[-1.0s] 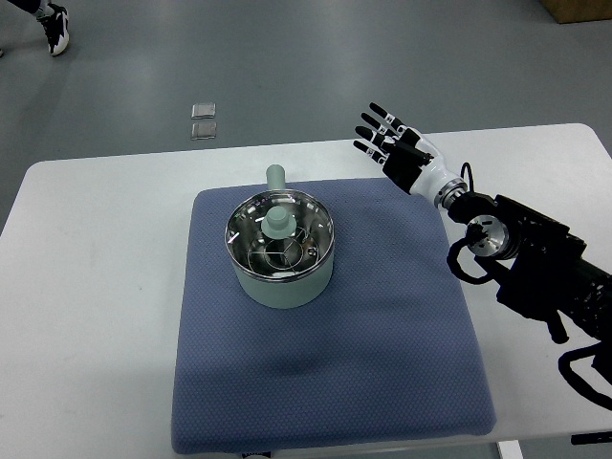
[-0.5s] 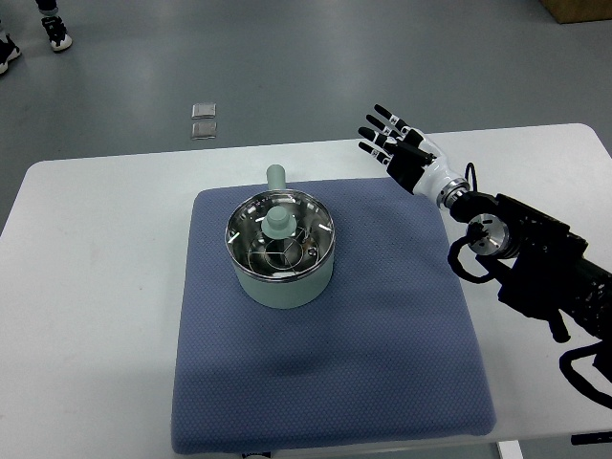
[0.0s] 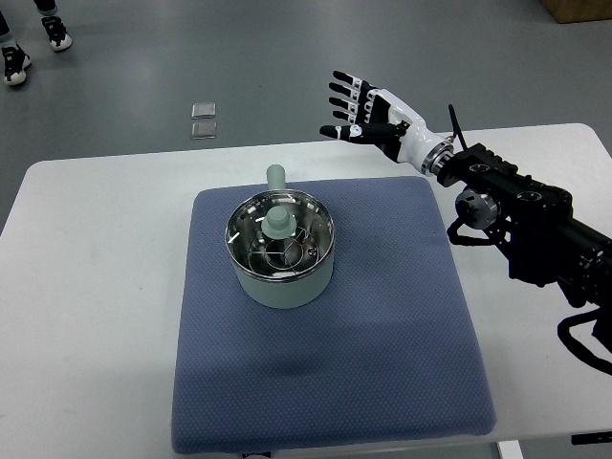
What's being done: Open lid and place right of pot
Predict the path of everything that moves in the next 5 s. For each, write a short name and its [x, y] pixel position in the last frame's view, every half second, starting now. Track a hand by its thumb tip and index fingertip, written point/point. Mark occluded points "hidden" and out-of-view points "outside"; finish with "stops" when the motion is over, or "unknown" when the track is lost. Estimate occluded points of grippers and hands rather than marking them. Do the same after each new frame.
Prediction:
black and white robot hand: [321, 130]/[335, 74] [305, 196]/[240, 139] [319, 194]/[242, 156] [297, 208]/[216, 171] [284, 205]/[202, 163] [270, 202]/[189, 150] [246, 227]/[158, 165] [261, 243]/[177, 188] [298, 242]/[216, 204] [305, 234]/[233, 205] [300, 227]/[249, 211]

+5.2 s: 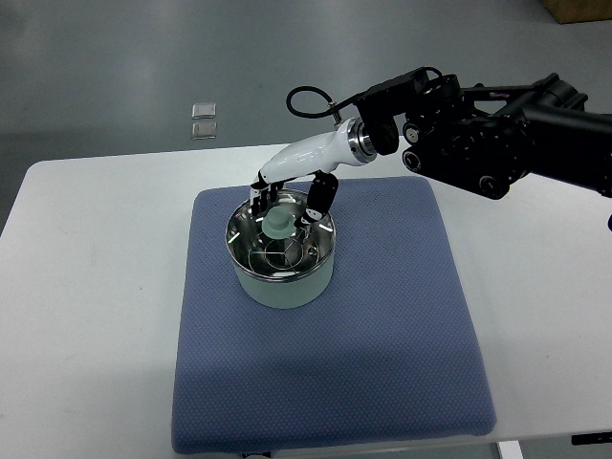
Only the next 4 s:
glass lid with green knob: [280, 235] [280, 235] [280, 227] [281, 219] [281, 210] [344, 219] [392, 231] [386, 256] [384, 266]
black and white robot hand: [297, 224]/[255, 213] [292, 224]/[257, 216] [291, 215]/[259, 208] [291, 206]/[262, 201] [291, 197]/[264, 193] [355, 207]/[330, 200] [405, 220]/[381, 211] [396, 239]/[369, 217] [387, 222]/[345, 150]

